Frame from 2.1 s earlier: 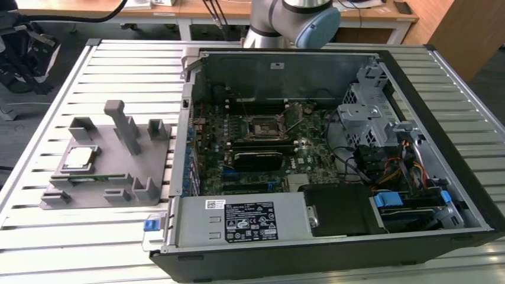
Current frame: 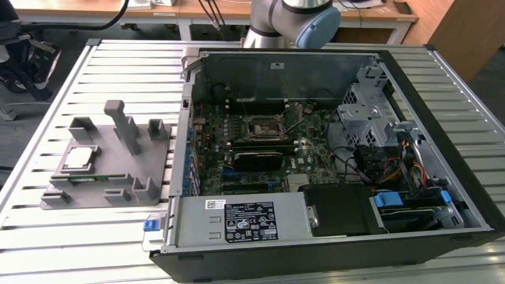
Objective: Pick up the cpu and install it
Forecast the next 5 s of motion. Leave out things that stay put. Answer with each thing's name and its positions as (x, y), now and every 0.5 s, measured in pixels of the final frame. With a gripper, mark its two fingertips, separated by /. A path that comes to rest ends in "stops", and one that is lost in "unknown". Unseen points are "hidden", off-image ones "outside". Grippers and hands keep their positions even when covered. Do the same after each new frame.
gripper: (49, 103)/(49, 103) (48, 106)/(47, 106) (54, 110)/(42, 110) (62, 113)/(37, 113) (66, 116)/(32, 116) (69, 119)/(33, 119) (70, 123)/(35, 122) (69, 125)/(35, 124) (71, 127)/(36, 127) (72, 130)/(38, 129) (73, 131)/(39, 131)

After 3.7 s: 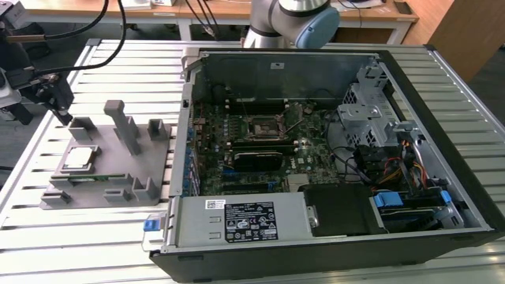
gripper: (70, 126)/(35, 125) (71, 128)/(37, 128) (73, 130)/(39, 130) (74, 132)/(40, 132) (75, 134)/(41, 134) (77, 135)/(40, 135) (79, 138)/(42, 138) (79, 139)/(42, 139) (82, 141)/(42, 141) (85, 143)/(46, 144) (88, 147)/(53, 147)

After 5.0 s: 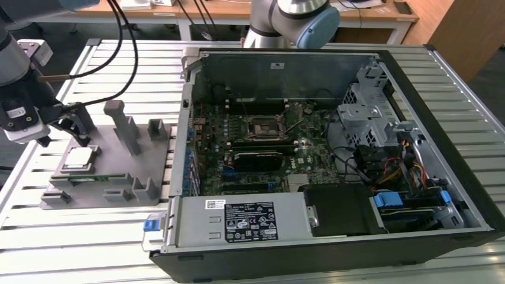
gripper: (88, 147)/(53, 147) (89, 150)/(56, 150) (89, 152)/(60, 152) (91, 154)/(62, 155) (93, 157)/(64, 157) (94, 158)/(65, 158) (95, 159)/(66, 159) (96, 159)/(67, 159) (96, 159)/(68, 160) (94, 160)/(70, 160) (93, 160)/(72, 160)

